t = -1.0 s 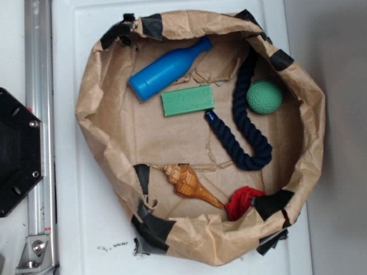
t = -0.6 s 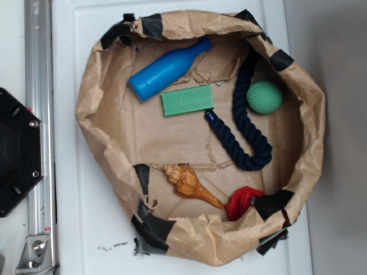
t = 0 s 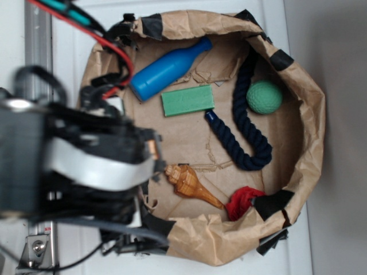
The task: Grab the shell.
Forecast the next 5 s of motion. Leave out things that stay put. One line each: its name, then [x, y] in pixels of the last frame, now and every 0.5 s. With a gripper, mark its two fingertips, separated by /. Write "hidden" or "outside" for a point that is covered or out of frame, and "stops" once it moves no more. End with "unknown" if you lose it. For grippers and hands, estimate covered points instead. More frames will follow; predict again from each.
black robot gripper: [119, 108]/[135, 217] [173, 100]/[170, 191] [184, 109]/[180, 198] [196, 117]/[191, 204] [196, 121]/[192, 206] [182, 121]/[176, 206] [168, 121]/[161, 206] [171, 124]/[162, 208] [173, 132]/[162, 212] [176, 139]/[169, 211] [188, 156]/[181, 203]

